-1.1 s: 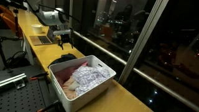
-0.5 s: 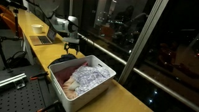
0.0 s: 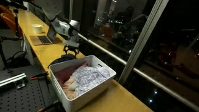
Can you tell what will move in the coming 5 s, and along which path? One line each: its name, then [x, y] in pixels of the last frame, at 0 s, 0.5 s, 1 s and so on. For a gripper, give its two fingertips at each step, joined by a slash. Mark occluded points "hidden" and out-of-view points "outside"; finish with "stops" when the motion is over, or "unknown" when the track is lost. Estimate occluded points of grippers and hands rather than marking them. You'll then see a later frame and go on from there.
dark navy garment: [64, 62] [64, 62] [64, 62] [65, 61] [72, 57] [83, 44] [91, 43] [94, 46] [88, 53] [82, 53] [77, 70]
gripper: [75, 57]/[67, 55] [74, 59]/[66, 57] [72, 61]/[67, 60] [72, 59]/[71, 59] [77, 48]/[76, 48] [87, 29]/[86, 29] [99, 9]/[98, 10] [107, 15]/[106, 15] [94, 22]/[93, 22] [88, 20]/[87, 20] [88, 28]/[84, 28]

